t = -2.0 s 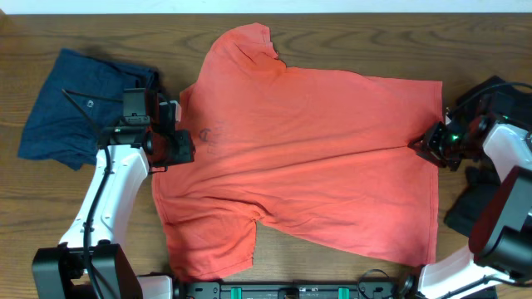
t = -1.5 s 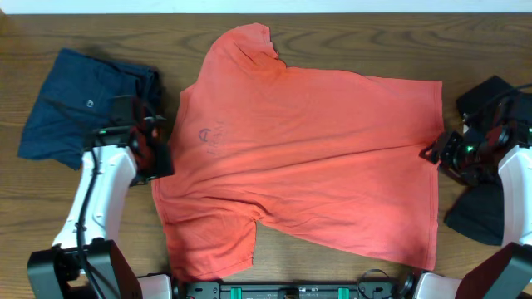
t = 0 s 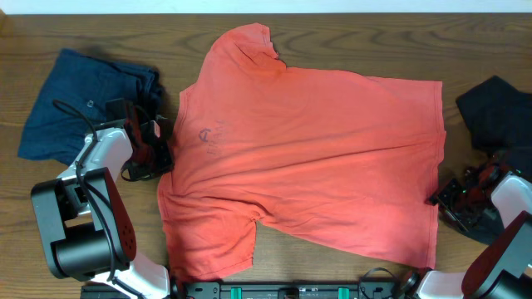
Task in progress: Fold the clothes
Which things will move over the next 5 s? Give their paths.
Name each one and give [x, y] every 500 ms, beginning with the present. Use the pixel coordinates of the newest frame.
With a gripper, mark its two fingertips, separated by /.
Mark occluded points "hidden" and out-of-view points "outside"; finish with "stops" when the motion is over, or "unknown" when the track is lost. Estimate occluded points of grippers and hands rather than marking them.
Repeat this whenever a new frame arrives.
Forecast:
red t-shirt: [299, 156] [299, 156] [300, 153] [301, 150] [301, 148] [301, 148] [300, 146] [301, 143] [302, 139] [305, 138] [308, 136]
robot's left gripper: [167, 170]/[173, 167] [168, 165]/[176, 162] [162, 163]/[180, 156] [164, 142]/[184, 137] [168, 128]/[184, 126] [198, 126]/[198, 126] [193, 102]/[193, 102] [178, 101]/[191, 99] [163, 119]/[185, 116] [159, 158]/[184, 151] [189, 214]/[212, 207]
robot's right gripper: [429, 203]/[441, 216] [444, 180]/[446, 182] [436, 165]/[436, 165] [438, 140]/[438, 140] [448, 130]/[453, 136] [435, 141]/[440, 147] [414, 147]/[424, 152] [418, 173]/[419, 174] [427, 148]/[427, 148] [435, 145]/[446, 156] [438, 142]/[451, 155]

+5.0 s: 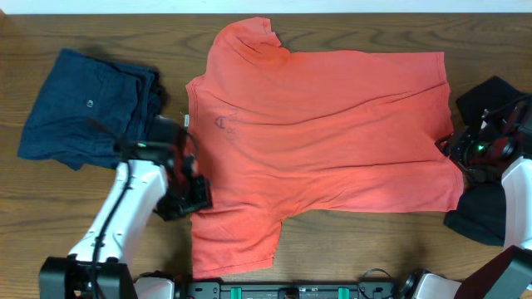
red t-shirt: [308, 136] [308, 136] [308, 136] [309, 136] [313, 132] [313, 131] [313, 131] [313, 132] [313, 134] [315, 129] [316, 120]
robot's left gripper: [191, 217]/[214, 211] [209, 248]/[238, 244] [212, 251]/[240, 246] [232, 254]/[233, 254] [223, 220]/[223, 220] [218, 218]/[219, 218] [197, 217]/[198, 217] [194, 217]/[195, 216] [192, 213]/[193, 213] [194, 206]/[195, 205] [208, 158]/[209, 158]
robot's right gripper: [438, 142]/[451, 155] [437, 146]/[451, 159] [435, 154]/[450, 168] [435, 155]/[450, 169] [444, 188]/[458, 205] [439, 201]/[448, 216] [421, 198]/[430, 214] [435, 220]/[435, 221] [451, 220]/[451, 220] [457, 207]/[457, 207] [458, 178]/[458, 178]

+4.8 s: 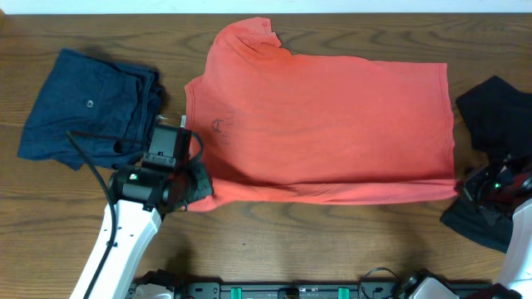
robot's left gripper: [202, 182]/[203, 182] [211, 143]/[212, 143] [209, 130]/[213, 130] [193, 144]/[226, 143] [209, 153]/[226, 153] [226, 158]/[228, 158] [234, 134]/[235, 134] [215, 154]/[232, 155] [222, 151]/[224, 151] [212, 154]/[228, 155] [228, 152]/[229, 152]
robot's right gripper: [459, 186]/[459, 186] [456, 174]/[456, 174] [449, 155]/[453, 162] [438, 159]/[449, 177] [418, 159]/[430, 173] [410, 156]/[423, 169] stops

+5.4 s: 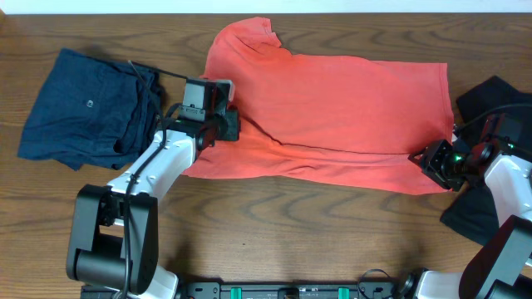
robot's left gripper: [235, 119]/[236, 119] [232, 112]/[256, 114] [222, 131]/[240, 133] [231, 143]/[232, 143] [217, 103]/[217, 103] [231, 119]/[236, 120] [241, 136]/[248, 137] [259, 98]/[266, 100] [252, 123]/[262, 124] [239, 116]/[252, 119] [265, 109]/[266, 109]

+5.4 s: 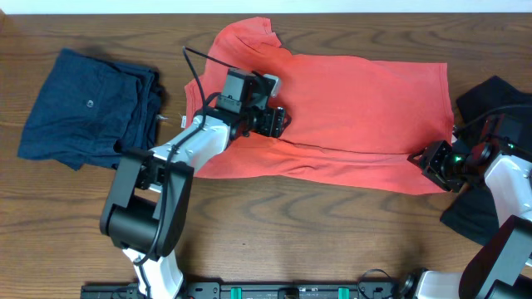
robot's left gripper: [269, 113]/[289, 119] [237, 127]/[256, 132] [237, 132]/[247, 138] [234, 118]/[234, 119] [232, 94]/[234, 95] [199, 85]/[228, 93] [164, 150]/[198, 150] [168, 170]/[200, 165] [178, 177]/[179, 177] stops
robot's right gripper: [410, 158]/[422, 171] [410, 157]/[423, 170] [410, 157]/[423, 170] [410, 157]/[423, 170] [410, 156]/[424, 169] [411, 156]/[424, 170] [416, 172]/[437, 189] [418, 176]/[438, 194] [412, 163]/[429, 177] [418, 158]/[431, 169] [420, 146]/[423, 149]

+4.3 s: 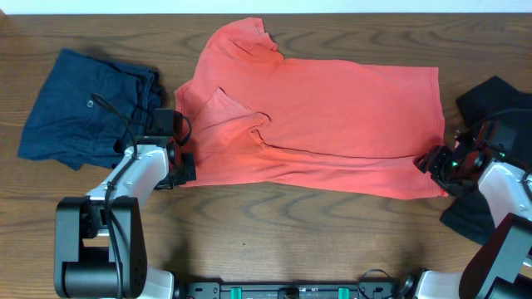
robot's left gripper: [177, 177]/[178, 177] [176, 177]/[177, 177] [175, 177]/[176, 177] [175, 176]/[176, 176] [175, 176]/[176, 176] [175, 176]/[176, 176] [175, 175]/[176, 175] [169, 175]/[178, 174] [180, 171]/[189, 170] [187, 161]/[203, 159] [184, 161]/[202, 160]
robot's right gripper: [417, 161]/[433, 175] [426, 153]/[426, 153] [406, 162]/[416, 173] [412, 160]/[421, 170] [411, 154]/[415, 159] [414, 149]/[415, 150] [419, 139]/[419, 139] [414, 136]/[421, 147] [413, 146]/[414, 146] [424, 125]/[428, 129] [425, 161]/[440, 174]

